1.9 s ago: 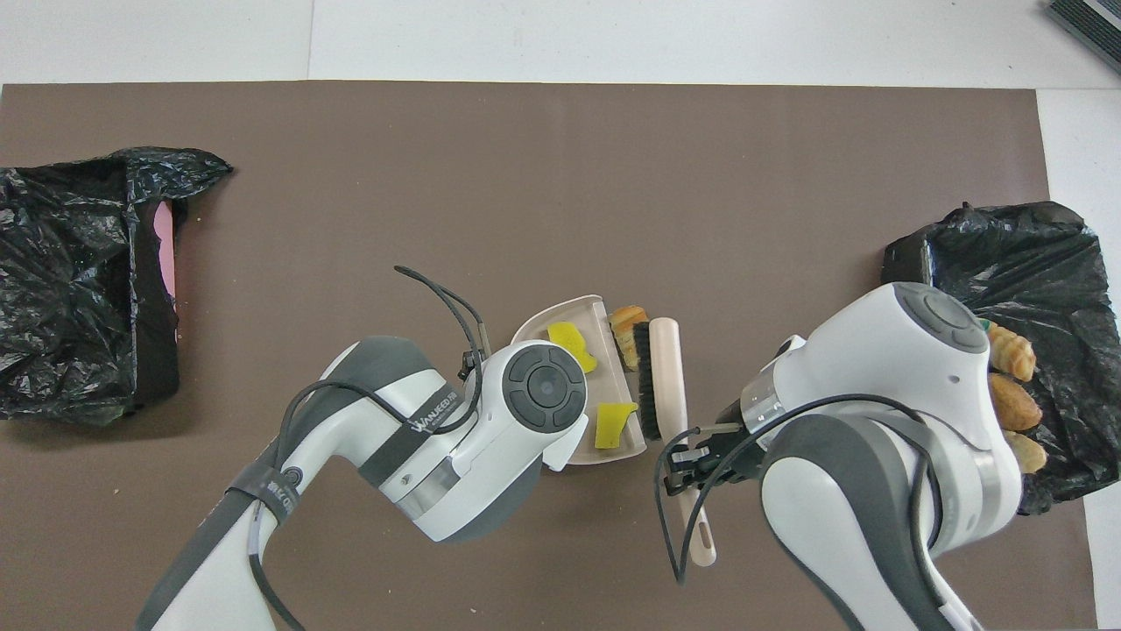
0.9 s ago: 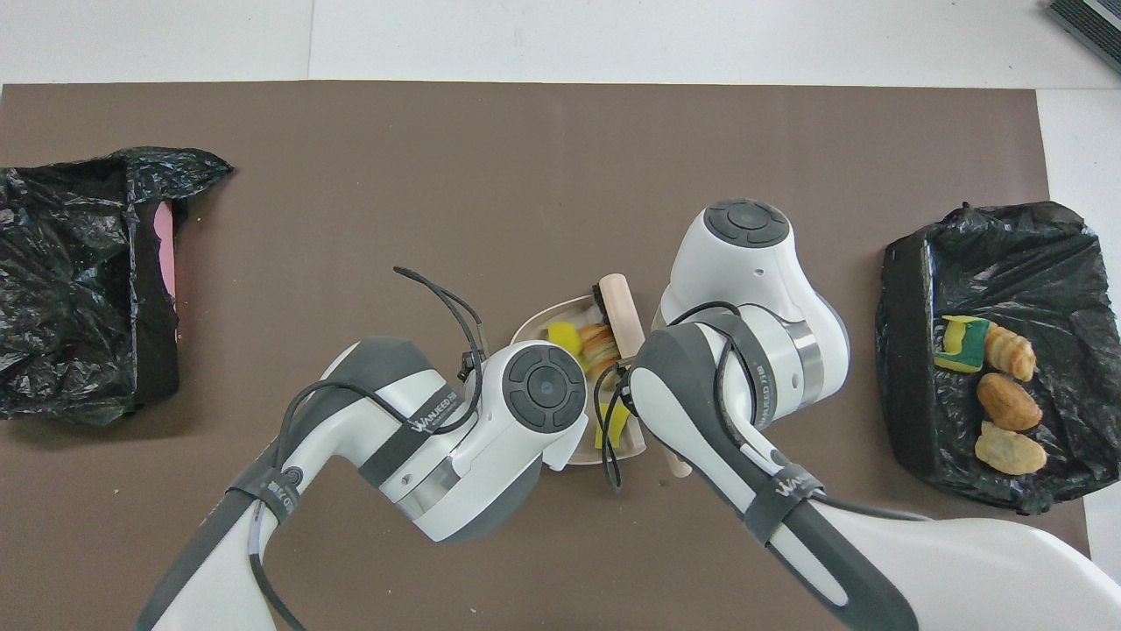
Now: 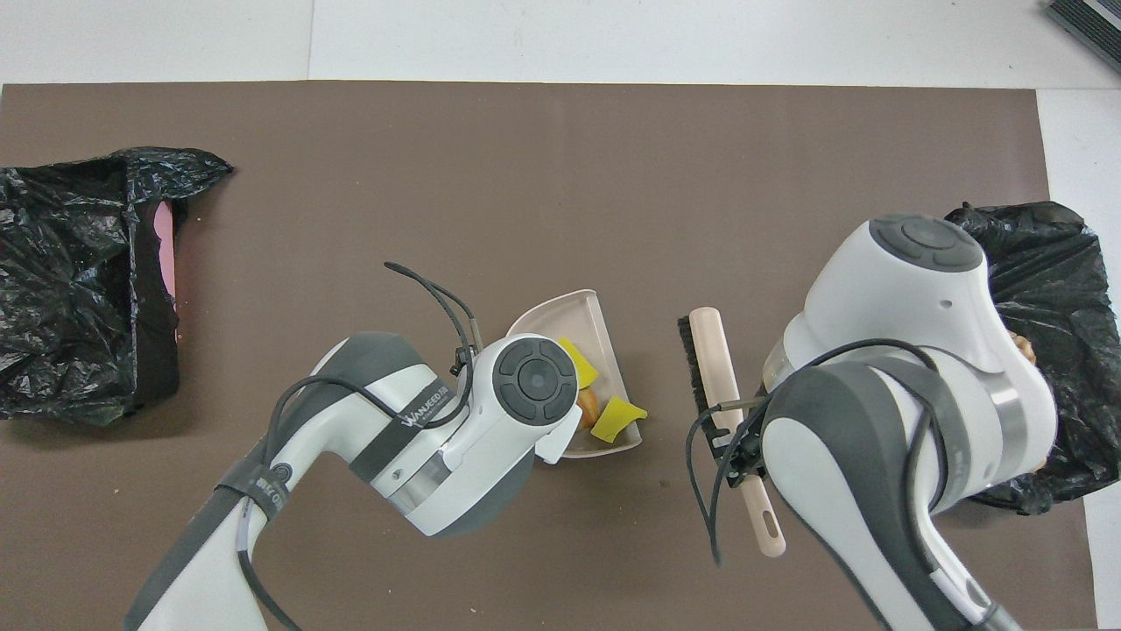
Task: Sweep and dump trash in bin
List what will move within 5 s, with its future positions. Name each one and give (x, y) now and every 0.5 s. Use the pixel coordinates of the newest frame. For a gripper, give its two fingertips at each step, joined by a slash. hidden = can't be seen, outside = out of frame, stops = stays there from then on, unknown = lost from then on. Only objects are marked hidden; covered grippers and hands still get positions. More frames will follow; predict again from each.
beige dustpan: (550, 386) (465, 334) (355, 289) (152, 265) (25, 252) (6, 275) (3, 295) (2, 254) hidden hidden (55, 284)
beige hand brush: (729, 421) (679, 479) (636, 527) (625, 535) stops
small croissant: (576, 408) (486, 363) (375, 325) (181, 310) (28, 302) (0, 307) hidden (20, 348) (15, 354) (11, 359) hidden
yellow sponge piece: (569, 363) (478, 313) (368, 268) (170, 251) (28, 240) (2, 265) hidden (16, 291) (20, 290) (23, 289) hidden
yellow-green sponge piece: (617, 419) (535, 368) (433, 322) (242, 302) (87, 306) (39, 321) (52, 324) (55, 325) (44, 330) (35, 335) hidden
robot's left gripper: (472, 414)/(467, 391) (407, 372)/(399, 349) (255, 339)/(246, 315) (43, 341)/(29, 317) outside outside outside outside outside outside outside
robot's right gripper: (752, 476)/(733, 479) (725, 550)/(705, 551) (649, 584)/(628, 584) (635, 588)/(616, 588) (628, 594)/(610, 595) (642, 580)/(588, 584) (652, 524)/(583, 526) (754, 422)/(675, 412) (956, 319)/(867, 302) (1066, 289)/(966, 285) (1082, 297)/(978, 292)

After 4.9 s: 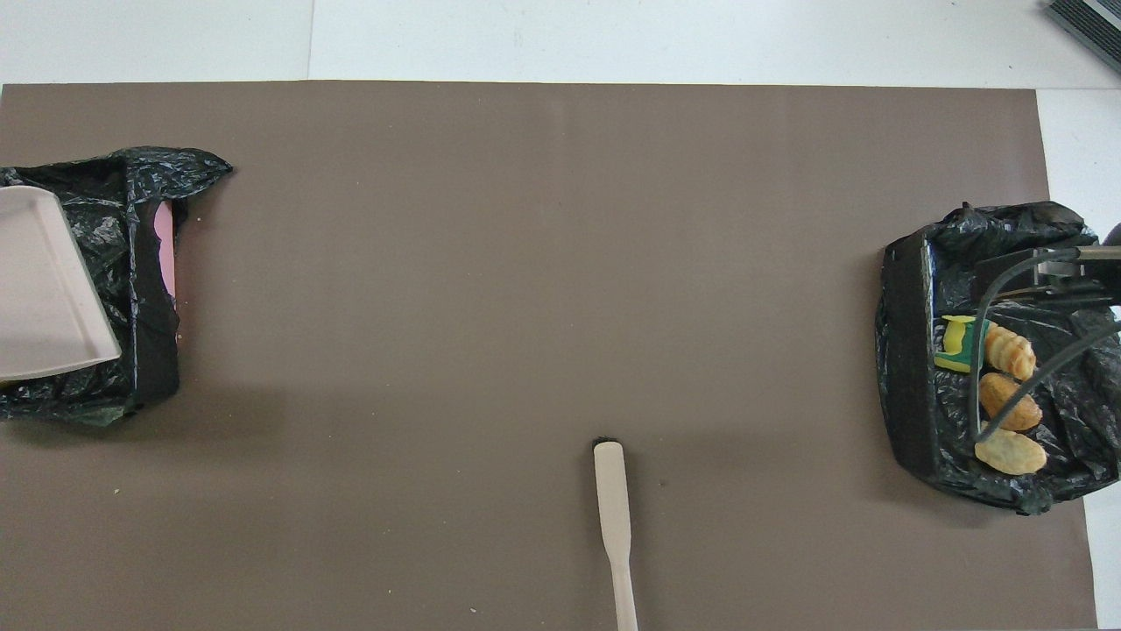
beige dustpan: (21, 287) (205, 267) (356, 274) (476, 278) (529, 256) (565, 255) (590, 274) (609, 294) stops
robot's left gripper: outside (120, 346)/(99, 328) (333, 358)/(309, 351) (479, 366)/(455, 363) (545, 324)/(521, 325) (583, 319)/(560, 320) (620, 346)/(597, 347) (623, 358)/(590, 357) (608, 358)/(533, 355) (447, 369)/(354, 368) (223, 356)/(120, 344)
robot's right gripper: (1082, 294)/(979, 290) (1117, 315)/(1011, 311) outside/(1020, 311) outside/(1060, 308) outside/(1050, 308) stops

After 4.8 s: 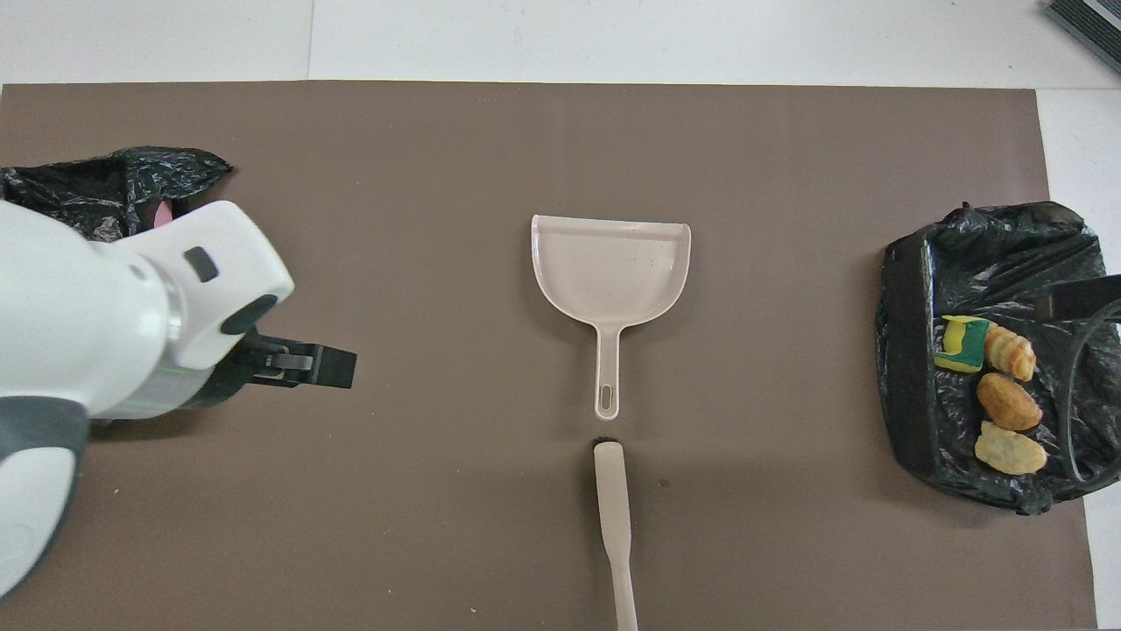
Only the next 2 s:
robot's left gripper: (331, 368)/(232, 358) (134, 364)/(23, 356) (78, 327)/outside stops

